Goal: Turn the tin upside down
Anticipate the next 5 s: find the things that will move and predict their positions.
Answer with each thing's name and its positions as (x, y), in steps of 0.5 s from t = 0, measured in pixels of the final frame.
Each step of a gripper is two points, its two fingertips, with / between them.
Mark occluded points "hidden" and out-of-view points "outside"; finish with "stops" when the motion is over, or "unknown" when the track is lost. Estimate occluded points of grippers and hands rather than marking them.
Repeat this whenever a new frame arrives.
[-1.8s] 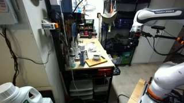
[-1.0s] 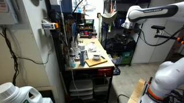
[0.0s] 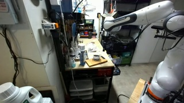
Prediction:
small round metal tin: (97, 57) (97, 57) (97, 57) (97, 57) (97, 57) (97, 56) (97, 55) (97, 54) (96, 50) stops
gripper: (104, 49)/(104, 51) (102, 49)/(101, 51) (99, 52)/(97, 53) (97, 54)/(96, 55) (96, 55)/(95, 56) (96, 57)/(95, 57) (96, 57)/(96, 57) (96, 54)/(96, 54) (94, 49)/(94, 49) (94, 48)/(94, 48) (95, 49)/(95, 48)

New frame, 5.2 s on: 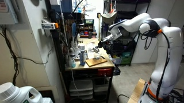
small round metal tin: (96, 50) (97, 50) (97, 49) (96, 49) (96, 49) (96, 49) (97, 51) (102, 54) (103, 54) (104, 54) (106, 55)
gripper: (96, 49)/(96, 48) (97, 48)/(97, 48) (97, 48)/(97, 47) (97, 47)/(97, 47) (98, 46)/(98, 46) (97, 47)/(97, 47) (98, 49)/(98, 48) (102, 52)/(102, 51) (103, 52)/(103, 52) (105, 51)/(105, 51) (106, 53)/(106, 52)

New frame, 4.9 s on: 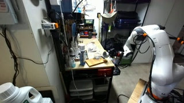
gripper: (106, 52)/(106, 52) (107, 54)/(107, 54) (106, 55)/(107, 54) (106, 56)/(107, 53) (106, 57)/(109, 51) (104, 57)/(105, 51) (104, 57)/(103, 52) (105, 58)/(103, 53) (106, 59)/(102, 55) (107, 60)/(103, 56) (106, 59)/(101, 57)

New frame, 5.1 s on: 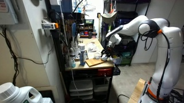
gripper: (106, 60)/(102, 58) (106, 59)/(102, 58) (105, 57)/(101, 57) stops

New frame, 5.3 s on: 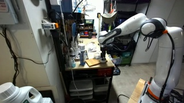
small round metal tin: (103, 60) (102, 59) (102, 59) (103, 60) (103, 60) (103, 60) (102, 60) (103, 59) (103, 52) (101, 52) (98, 52)
gripper: (105, 57)/(103, 60) (103, 57)/(101, 60) (103, 56)/(101, 59) (104, 56)/(101, 59) (104, 57)/(102, 59) (104, 57)/(102, 60) (104, 57)/(102, 60) (104, 57)/(102, 59) (105, 51)/(103, 53) (104, 49)/(102, 51) (100, 50)/(98, 52)

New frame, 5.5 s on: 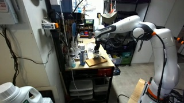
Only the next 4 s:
gripper: (98, 51)/(96, 53) (98, 51)/(96, 53) (99, 52)/(97, 54) (99, 53)/(97, 55) (99, 53)/(97, 55) (98, 52)/(96, 54) (97, 51)/(95, 54) (100, 49)/(97, 51) (108, 47)/(103, 49)

